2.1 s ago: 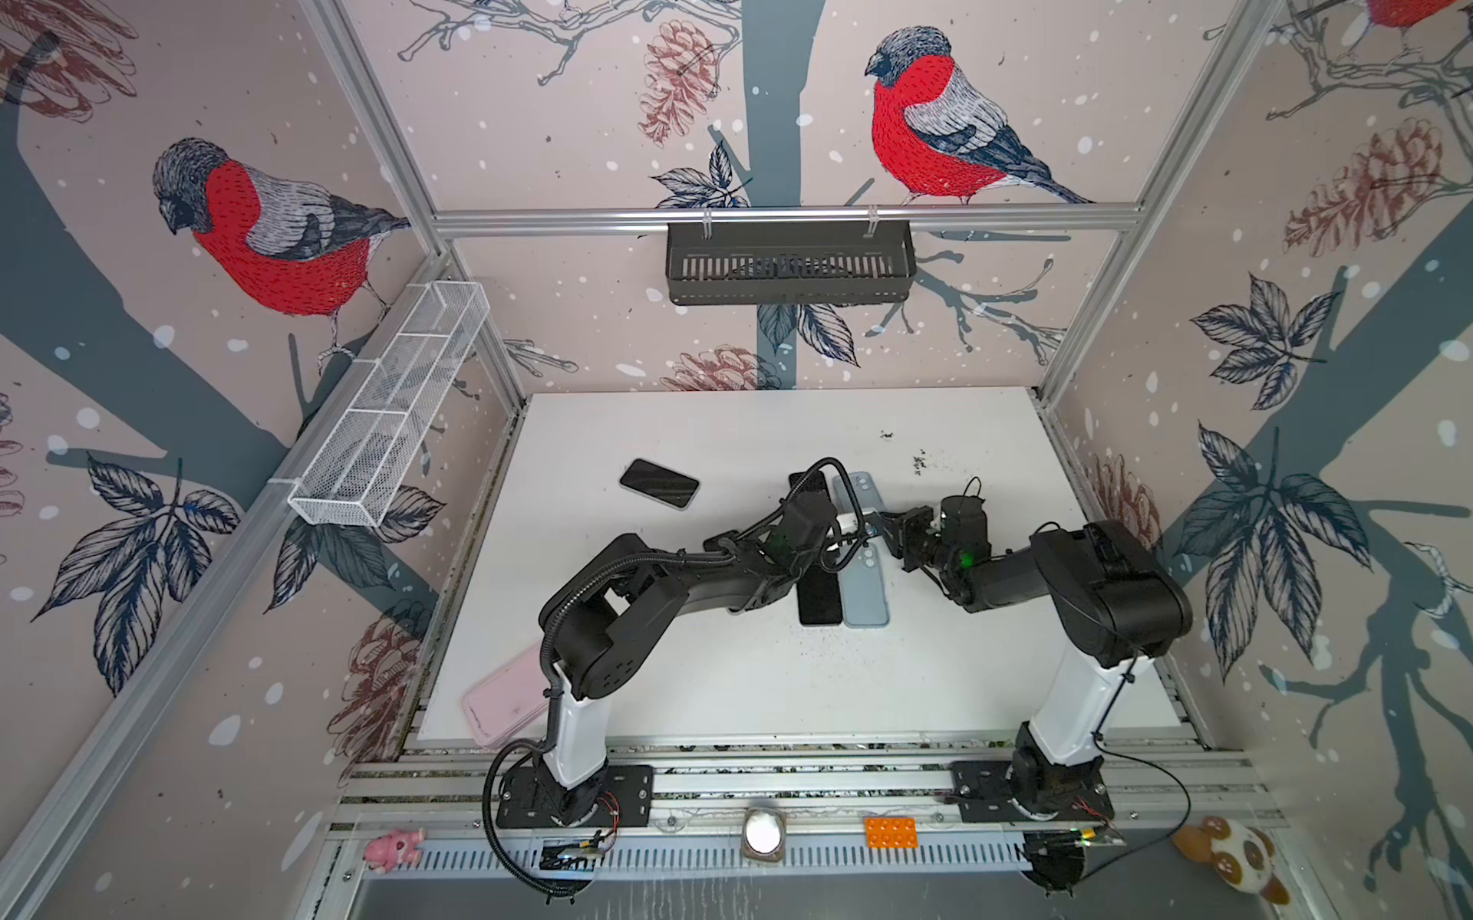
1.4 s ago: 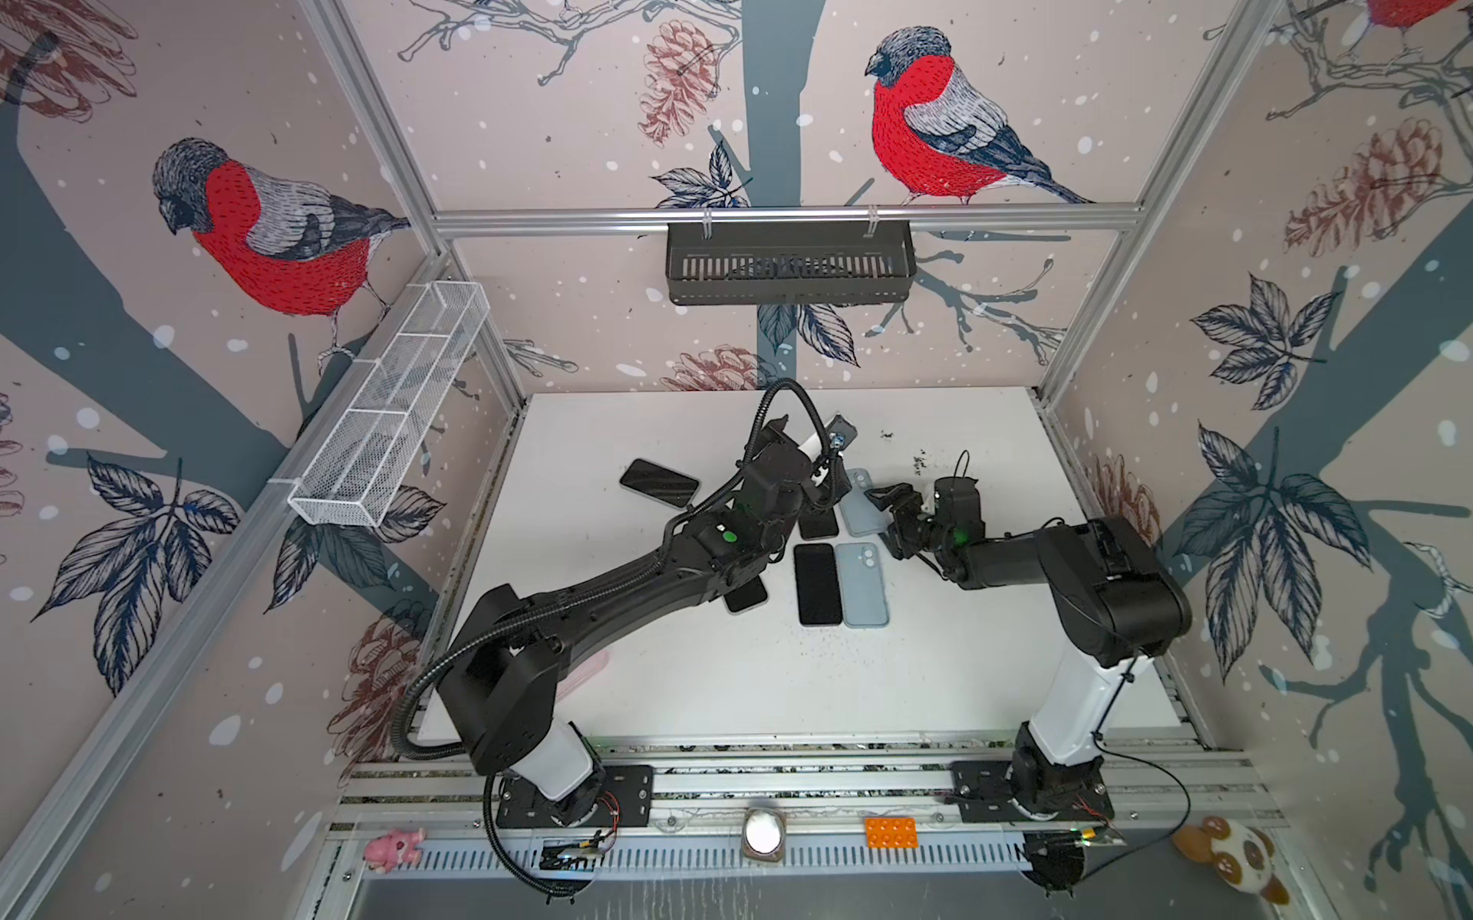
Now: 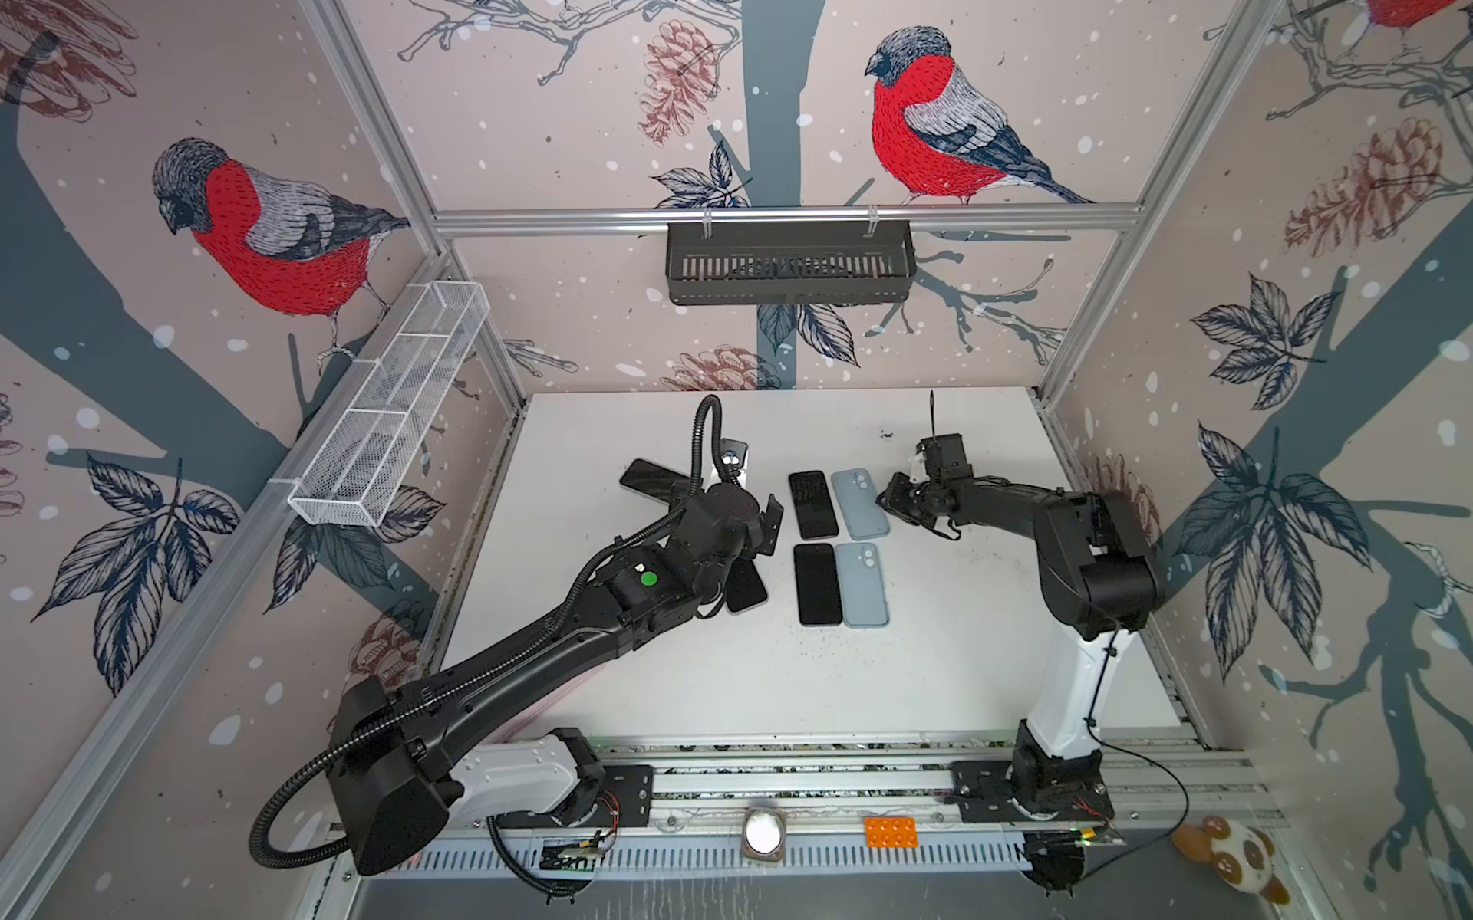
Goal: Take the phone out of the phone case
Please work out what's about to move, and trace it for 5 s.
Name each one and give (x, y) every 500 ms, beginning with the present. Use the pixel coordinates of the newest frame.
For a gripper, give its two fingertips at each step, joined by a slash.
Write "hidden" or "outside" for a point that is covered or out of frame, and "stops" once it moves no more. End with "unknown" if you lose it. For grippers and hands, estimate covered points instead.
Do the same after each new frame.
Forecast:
robot's left gripper: (703, 481)/(769, 497) (692, 495)/(756, 505) (696, 516)/(756, 520) (703, 546)/(756, 541) (715, 551)/(765, 540) (704, 547)/(756, 533) (701, 556)/(752, 544) (704, 559)/(753, 550) (707, 561)/(749, 555) stops
robot's right gripper: (876, 501)/(886, 506) (863, 504)/(873, 509) (860, 495)/(885, 508) (845, 462)/(892, 464) (832, 490)/(880, 483) (832, 496)/(880, 490) (830, 502)/(879, 495) (823, 510)/(871, 503) (810, 522)/(856, 513) (801, 530)/(846, 520) (771, 569)/(807, 558)

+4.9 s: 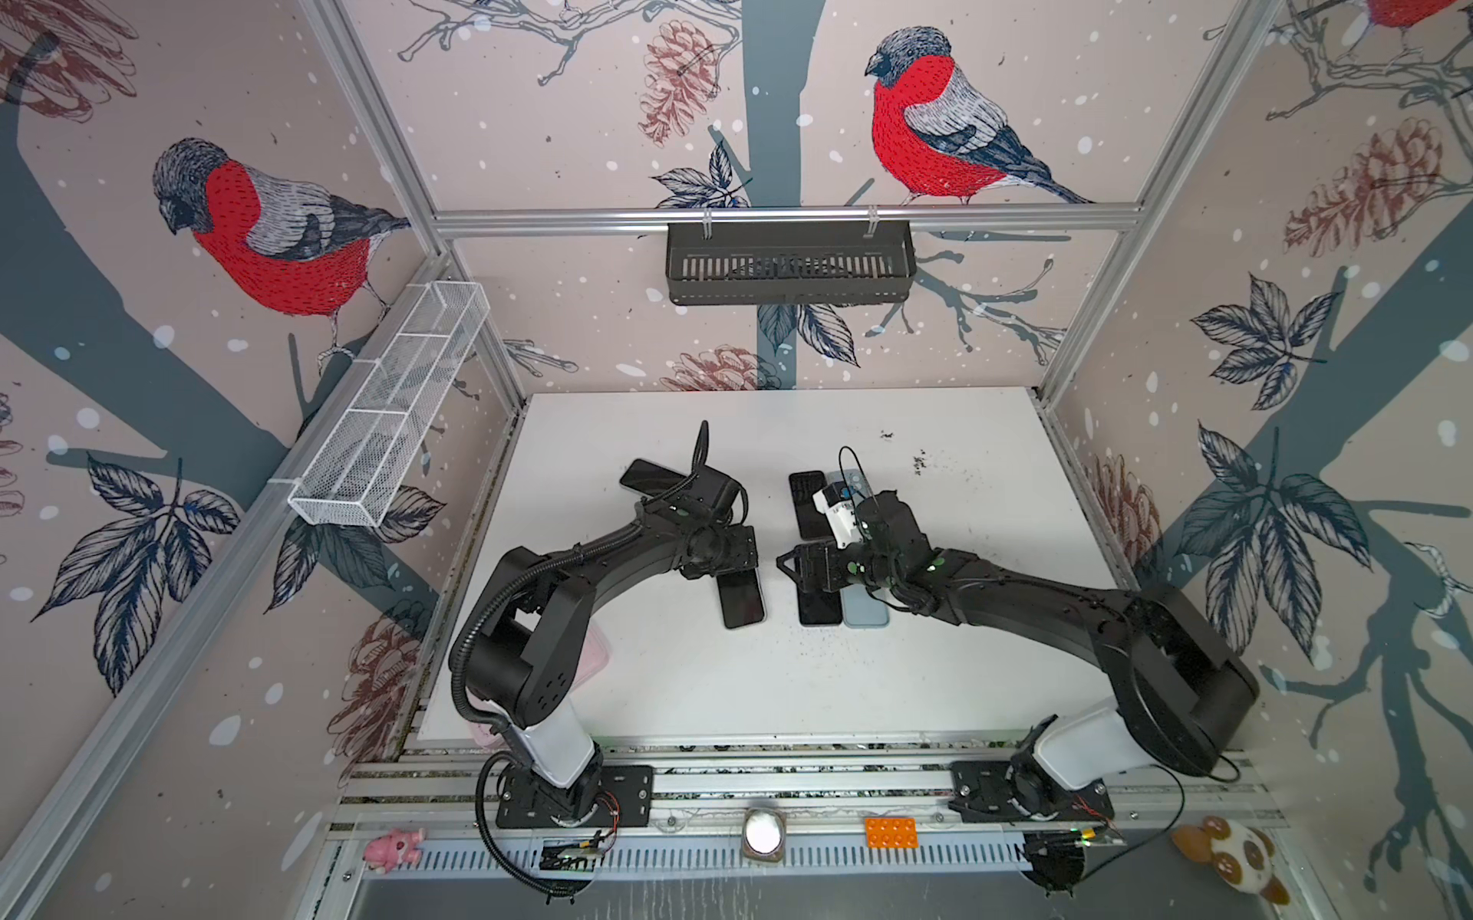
black phone: (739, 593) (743, 586) (753, 570) (759, 566) (769, 556) (832, 503) (854, 505) (834, 534) (824, 545) stops
light blue phone case: (739, 593) (743, 586) (753, 570) (759, 566) (769, 556) (832, 503) (854, 505) (834, 534) (824, 545) stops
robot's left gripper: (715, 564)/(755, 556) (717, 557)/(756, 549) (730, 542)/(768, 535) (735, 541)/(773, 533) (744, 529)/(779, 522) (756, 493)/(792, 494) (783, 485)/(804, 529) (799, 501)/(801, 549) (804, 515)/(803, 547) (804, 537)/(803, 545) (802, 545)/(801, 552)
robot's right gripper: (778, 562)/(815, 552) (759, 589)/(791, 579) (752, 590)/(783, 578) (758, 586)/(778, 579) (769, 568)/(772, 566) (832, 526)/(836, 524) (864, 526)/(867, 522) (841, 551)/(842, 545) (832, 563)/(833, 557) stops

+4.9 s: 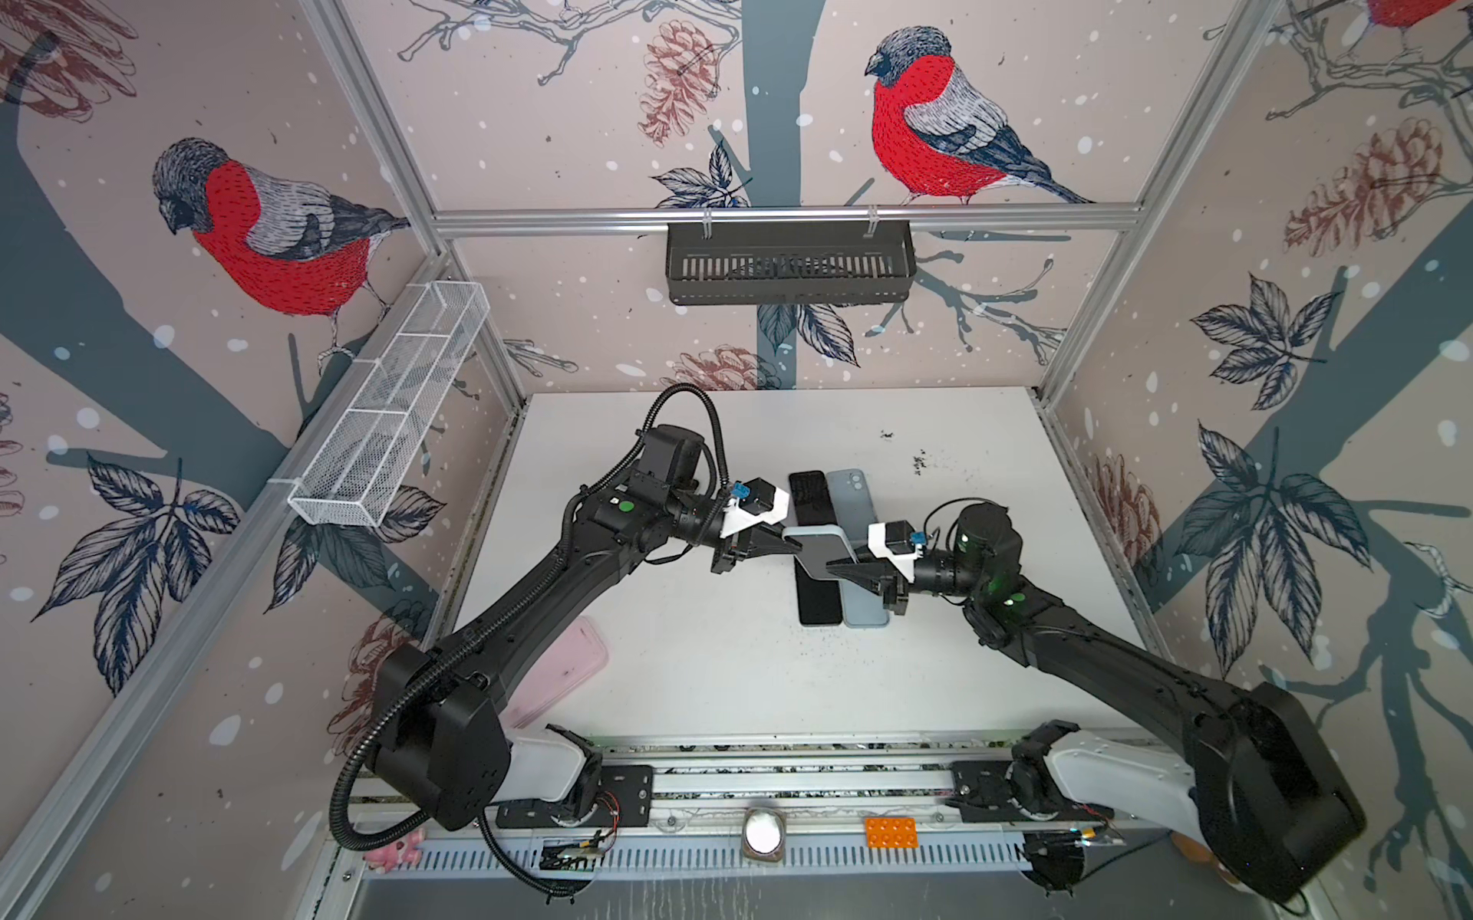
black phone: (822, 550) (824, 545) (796, 439) stops
light blue phone case: (822, 550) (824, 545) (796, 439) stops
robot's left gripper: (802, 543)/(801, 551) (794, 539)/(794, 547) (774, 445)/(779, 449) (770, 451)/(771, 449) (763, 455)/(763, 452) (761, 456)/(761, 454) (761, 457)/(761, 455) (760, 458)/(760, 456) (762, 456)/(762, 454) stops
robot's right gripper: (827, 568)/(827, 561) (831, 563)/(839, 521) (874, 473)/(894, 456) (861, 486)/(866, 476) (842, 485)/(841, 476) (839, 480)/(837, 474) (833, 482)/(832, 478) (832, 482)/(831, 480) (829, 495)/(828, 492) stops

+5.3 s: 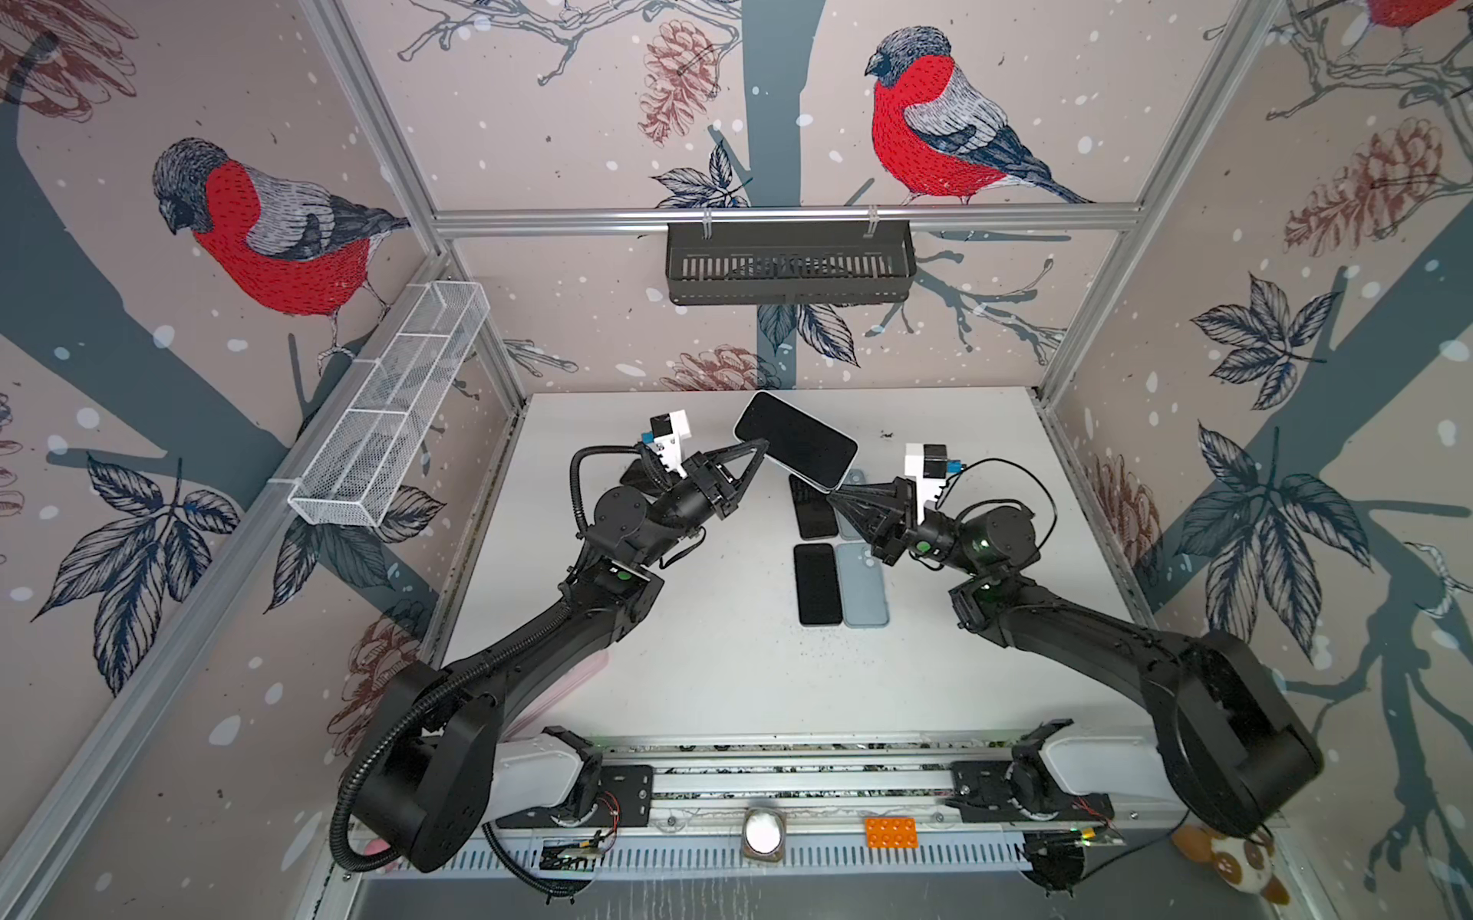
black phone: (796, 439) (806, 451) (808, 453) (808, 453) (807, 452) (804, 445) (801, 430) (806, 415) (817, 399) (825, 389) (828, 384)
light blue phone case: (796, 439) (806, 451) (808, 453) (808, 453) (807, 452) (804, 445) (801, 430) (806, 415) (817, 399) (825, 389) (828, 384)
robot's left gripper: (767, 447)/(767, 445) (773, 454)/(773, 452) (776, 457)/(776, 454) (776, 456)/(776, 454) (776, 456)/(776, 454) (774, 451)/(774, 450) (772, 439)/(771, 438) (778, 426)/(777, 424) (795, 404)/(793, 402) stops
robot's right gripper: (830, 494)/(830, 490) (882, 484)/(896, 465) (876, 459)/(874, 449) (869, 464)/(866, 459) (867, 461)/(866, 459) (867, 453)/(865, 452) (865, 428)/(862, 429) (870, 411)/(867, 412) (884, 392)/(881, 394) stops

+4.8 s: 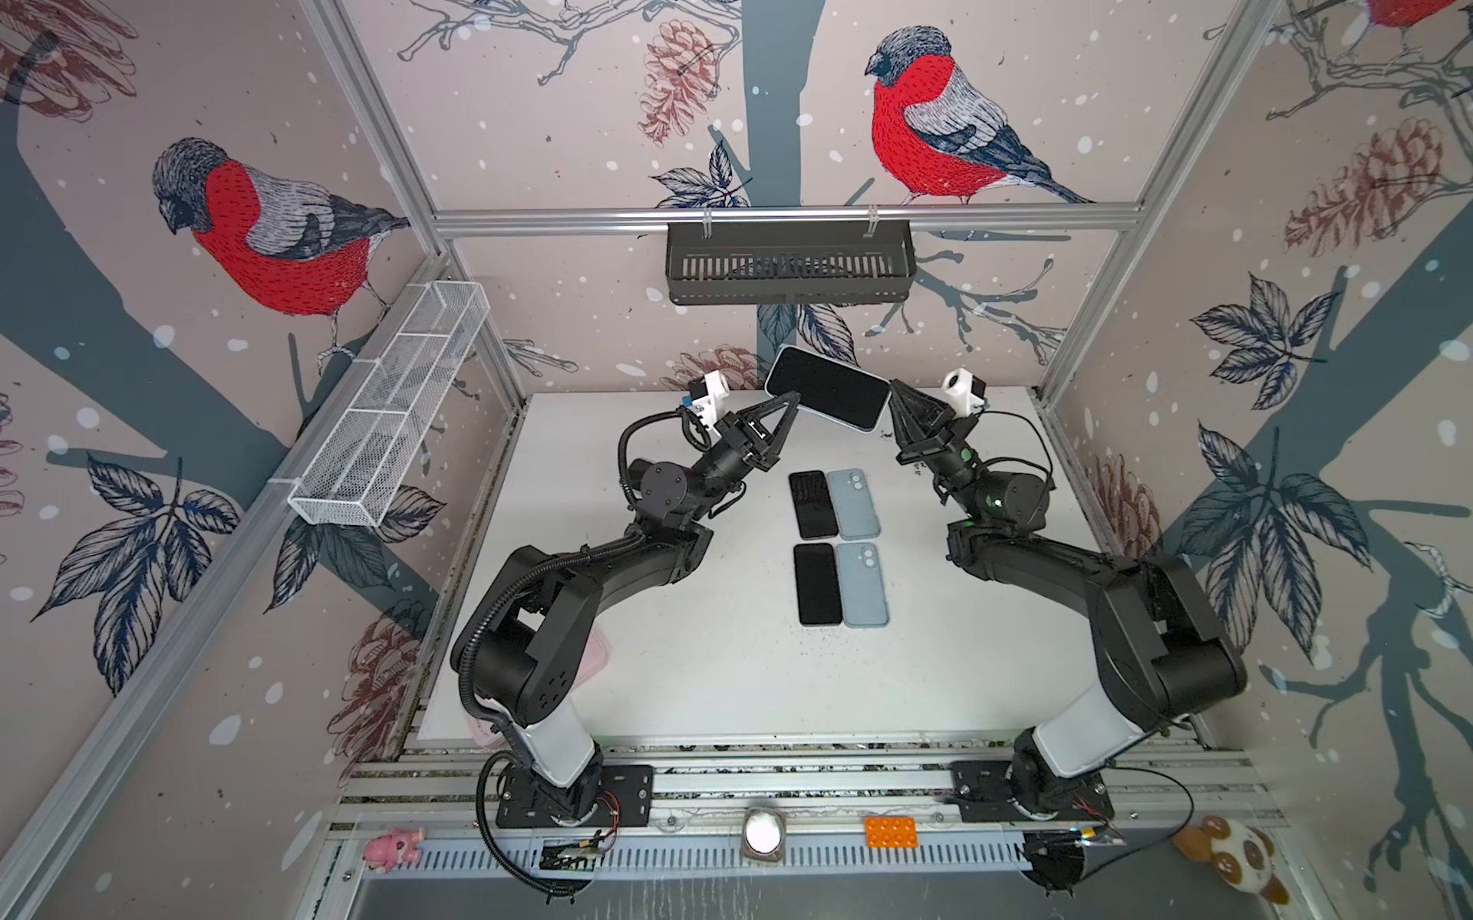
black phone: (826, 389) (831, 377) (831, 377) (831, 377) (833, 379) (840, 389) (842, 391) (852, 412) (849, 435) (852, 453) hidden
light blue phone case: (826, 389) (831, 377) (831, 377) (831, 377) (833, 379) (840, 389) (842, 391) (852, 412) (849, 435) (852, 453) hidden
robot's left gripper: (800, 398)/(799, 396) (804, 388)/(802, 386) (804, 380)/(802, 379) (793, 379)/(791, 377) (800, 387)/(799, 385) (808, 395)/(807, 393) (811, 397)/(810, 395) (819, 416)/(818, 414) (815, 425)/(818, 416) (768, 422)/(795, 408) (864, 423)/(908, 455)
robot's right gripper: (889, 385)/(886, 387) (892, 376)/(888, 378) (889, 375)/(884, 377) (943, 396)/(926, 404) (905, 417)/(896, 420) (897, 421)/(891, 423) (893, 422)/(890, 424) (892, 425)/(890, 427) (886, 444)/(885, 445) (886, 459)/(886, 460) (883, 466)/(883, 468)

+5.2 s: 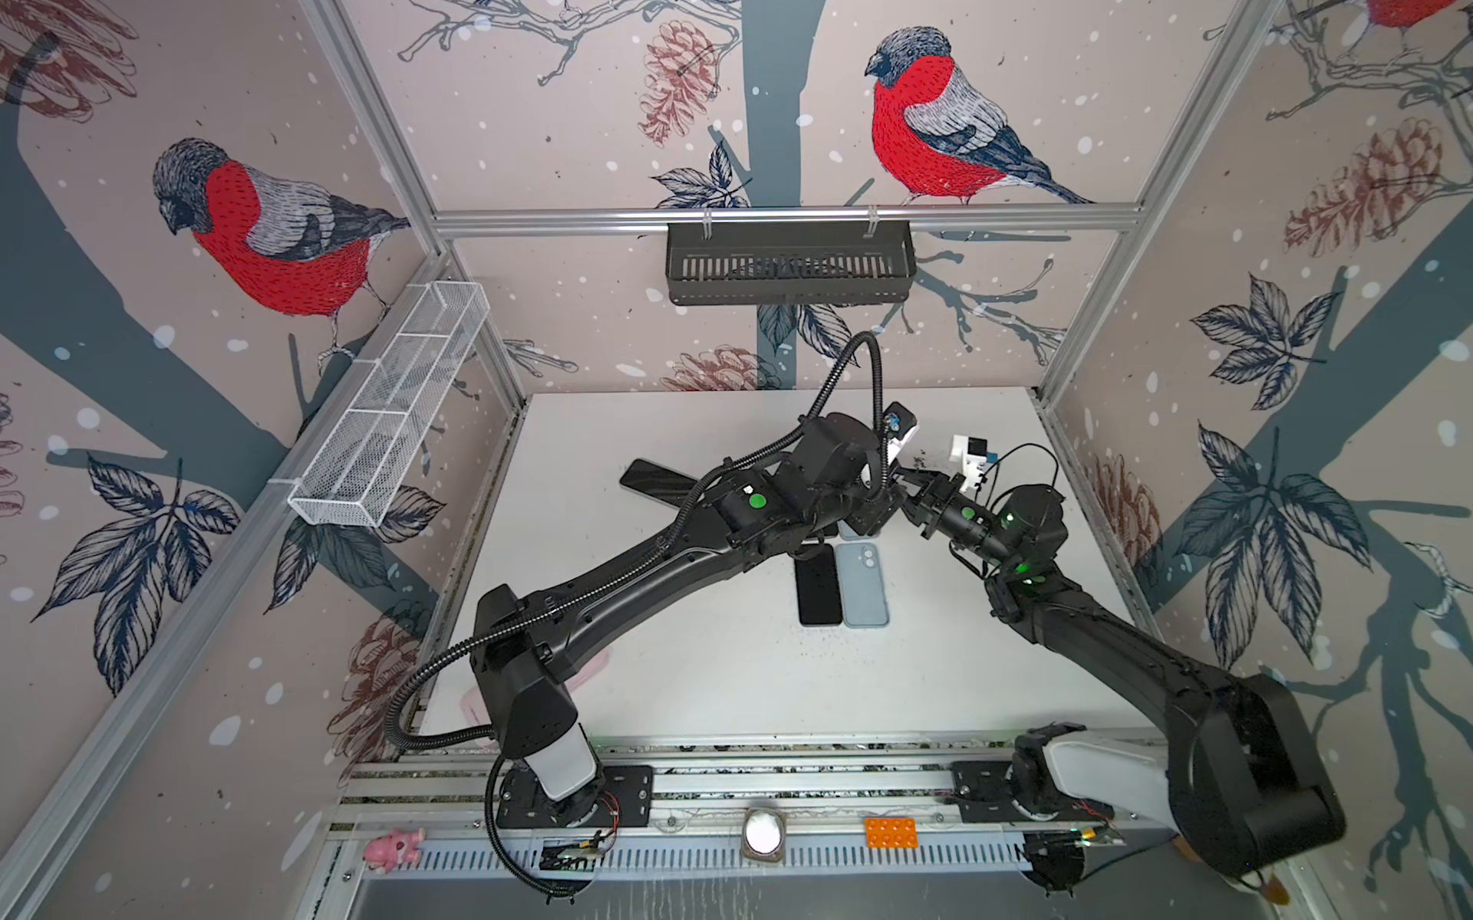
black phone: hidden hidden hidden hidden (789, 498) (750, 523) (727, 538) stops
light blue phone case: hidden hidden hidden hidden (841, 491) (810, 504) (783, 513) (771, 519) stops
robot's left gripper: (864, 453)/(901, 487) (857, 461)/(886, 489) (849, 467)/(862, 480) (838, 474)/(843, 479) (795, 497)/(798, 503) (734, 527)/(735, 532) (732, 539)/(732, 544) (735, 536)/(735, 558) (726, 517)/(734, 567) (719, 519)/(733, 569) (715, 524)/(733, 576)
robot's right gripper: (882, 468)/(882, 470) (880, 471)/(880, 473) (875, 475)/(875, 477) (867, 482)/(867, 484) (872, 496)/(872, 498) (833, 513)/(833, 516) (808, 520)/(808, 523) (794, 528)/(794, 534) (774, 514)/(778, 543) (766, 515)/(778, 559) (772, 530)/(788, 574)

